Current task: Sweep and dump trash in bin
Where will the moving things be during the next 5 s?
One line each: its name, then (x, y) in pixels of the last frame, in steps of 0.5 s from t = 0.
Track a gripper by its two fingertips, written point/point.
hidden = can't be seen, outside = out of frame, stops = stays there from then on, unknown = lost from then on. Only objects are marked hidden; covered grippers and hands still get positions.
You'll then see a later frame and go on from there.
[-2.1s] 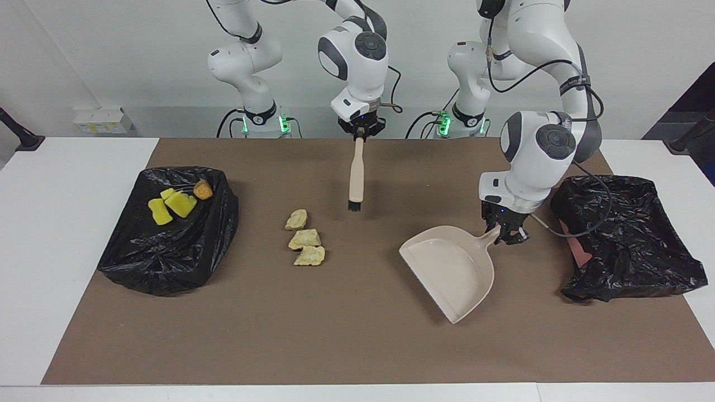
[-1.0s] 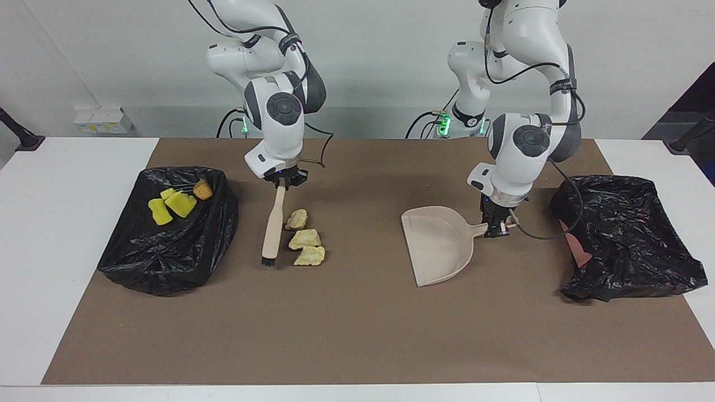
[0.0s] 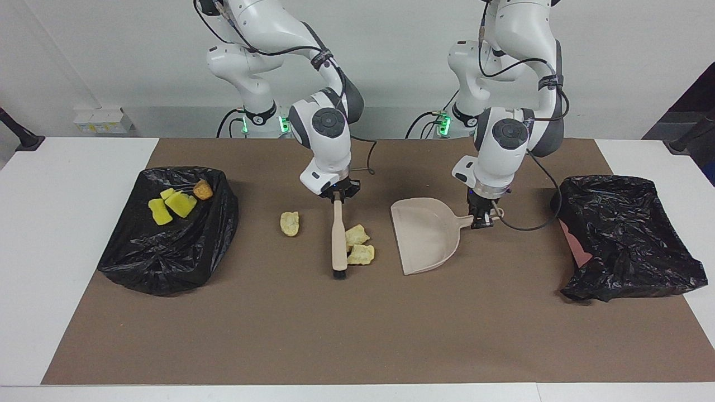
beige hand brush: (338, 234) (377, 228) (398, 231) (374, 222) (301, 215) (269, 210) (298, 210) (339, 210) (379, 210) (401, 210) (386, 195)
beige dustpan: (429, 233) (429, 232) (429, 232) (429, 232) (429, 232) (429, 232) (429, 232) (429, 232) (429, 232) (433, 233) (449, 234)
rounded bread piece: (290, 223) (290, 223) (290, 223) (290, 223) (290, 223) (290, 223) (313, 222) (352, 223) (391, 225) (415, 231) (429, 233)
yellow bread chunk: (355, 236) (395, 229) (420, 229) (421, 229) (421, 229) (421, 229) (421, 229) (421, 229) (423, 229) (436, 234) (452, 236)
yellow bread chunk: (360, 255) (401, 248) (419, 252) (420, 252) (420, 252) (420, 252) (420, 252) (420, 252) (420, 253) (425, 256) (442, 258)
robot's left gripper: (471, 219)/(474, 228) (472, 218)/(475, 227) (472, 218)/(475, 227) (472, 218)/(475, 227) (472, 218)/(475, 227) (472, 218)/(475, 227) (473, 218)/(476, 227) (473, 218)/(476, 227) (473, 218)/(476, 227) (476, 218)/(479, 227) (487, 219)/(491, 228)
robot's right gripper: (334, 202)/(342, 202) (375, 196)/(382, 195) (397, 197)/(404, 195) (375, 187)/(383, 187) (303, 177)/(311, 178) (266, 173)/(274, 175) (291, 176)/(299, 177) (334, 183)/(342, 182) (380, 180)/(388, 179) (407, 178)/(414, 178) (382, 161)/(390, 161)

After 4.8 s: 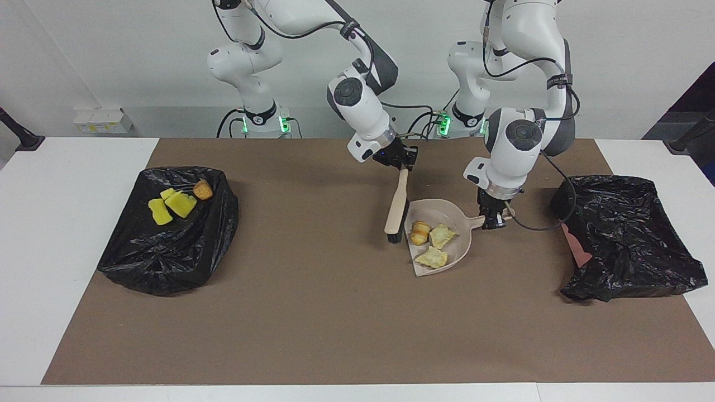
beige hand brush: (398, 203) (367, 182) (374, 168) stops
beige dustpan: (440, 234) (464, 234) (523, 229) (583, 216) (643, 201) (670, 198) (682, 203) (688, 196) (687, 192) (669, 204) (620, 236)
rounded bread piece: (419, 232) (445, 233) (501, 230) (561, 216) (620, 202) (645, 199) (619, 217) (607, 223) (607, 222) (607, 222) hidden
yellow bread chunk: (442, 236) (469, 236) (527, 229) (587, 213) (649, 197) (673, 194) (635, 210) (615, 214) (613, 213) hidden hidden
yellow bread chunk: (431, 258) (460, 259) (527, 254) (594, 239) (658, 222) (685, 219) (654, 234) (634, 239) (631, 239) (631, 239) hidden
robot's left gripper: (482, 219)/(486, 228) (510, 217)/(515, 226) (566, 205)/(574, 213) (620, 186)/(630, 194) (690, 167)/(702, 175) outside outside outside outside outside (654, 183)/(668, 189)
robot's right gripper: (402, 170)/(409, 169) (367, 149)/(375, 150) (368, 141)/(376, 140) (367, 144)/(375, 144) (363, 145)/(387, 144) (353, 161)/(381, 161) (310, 190)/(339, 187) (289, 196)/(319, 195) (255, 193)/(290, 194) (229, 177)/(267, 180) (186, 159)/(223, 167)

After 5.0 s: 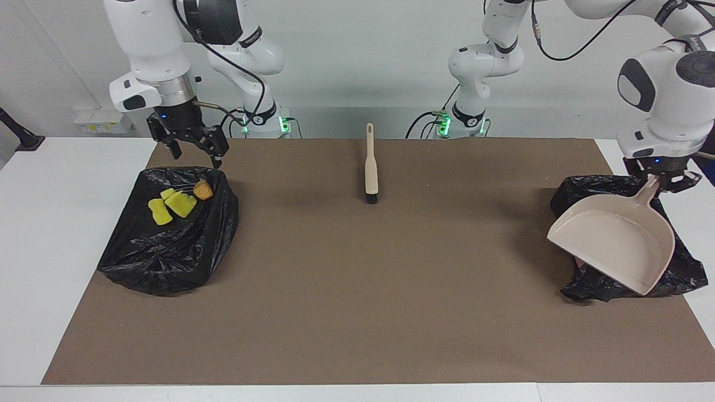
beige dustpan: (616, 239) (524, 265) (449, 272) (403, 269) (379, 271) stops
robot's left gripper: (647, 186)/(661, 192) (531, 213)/(544, 216) (435, 226)/(447, 226) (386, 222)/(397, 222) (369, 229)/(380, 229) (375, 232)/(407, 230) (455, 211)/(490, 213) (528, 164)/(567, 167) (566, 137)/(608, 141) stops
robot's right gripper: (181, 158)/(218, 166) (148, 150)/(182, 158) (153, 150)/(188, 158) (160, 136)/(194, 144) (168, 130)/(203, 138) (168, 129)/(204, 134) (167, 123)/(204, 129) (168, 123)/(205, 129) (161, 126)/(200, 132) stops

